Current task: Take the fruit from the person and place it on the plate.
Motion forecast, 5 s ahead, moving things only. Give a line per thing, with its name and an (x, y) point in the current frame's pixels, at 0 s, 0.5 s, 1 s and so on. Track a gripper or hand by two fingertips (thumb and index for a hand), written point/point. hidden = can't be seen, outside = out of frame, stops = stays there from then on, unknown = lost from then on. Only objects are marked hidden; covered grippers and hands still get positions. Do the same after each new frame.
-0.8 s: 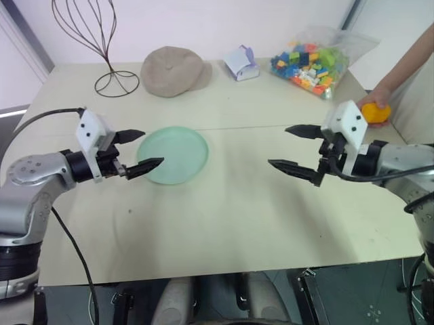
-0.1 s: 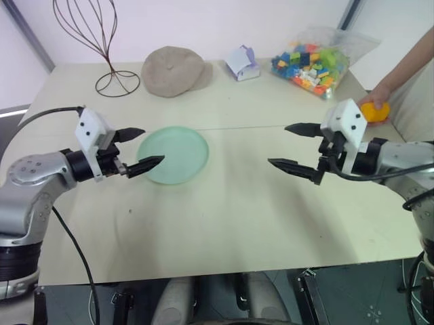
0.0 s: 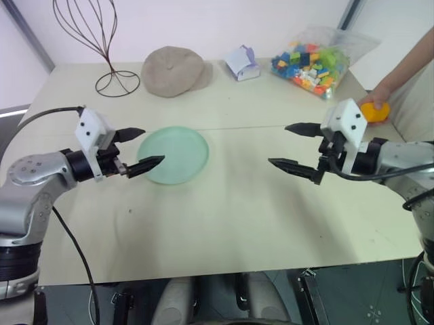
orange-yellow fruit: (374, 112) (298, 94) (223, 76) (150, 71) (138, 75) (134, 72) (131, 73) (133, 76) (142, 100) (155, 129) (167, 152)
left gripper: (146, 131)/(165, 156) (146, 131)/(166, 156) (147, 131)/(167, 156) (135, 116)/(159, 145) (115, 90)/(148, 122) (109, 72)/(145, 104) (112, 63)/(146, 95) (120, 65)/(148, 93) (132, 91)/(154, 110) (145, 121)/(166, 136) (158, 144)/(176, 157)
right gripper: (284, 128)/(268, 159) (284, 128)/(267, 159) (284, 128)/(266, 158) (280, 129)/(262, 159) (275, 128)/(258, 159) (275, 127)/(258, 157) (277, 127)/(259, 157) (279, 126)/(260, 157) (280, 126)/(261, 157) (279, 130)/(260, 160) (277, 133)/(258, 163)
human hand: (378, 108)/(356, 107) (306, 92)/(282, 85) (233, 75)/(209, 63) (154, 71)/(130, 63) (140, 75)/(117, 69) (138, 73)/(113, 66) (135, 74)/(109, 64) (136, 77)/(110, 67) (269, 96)/(254, 91) outside outside

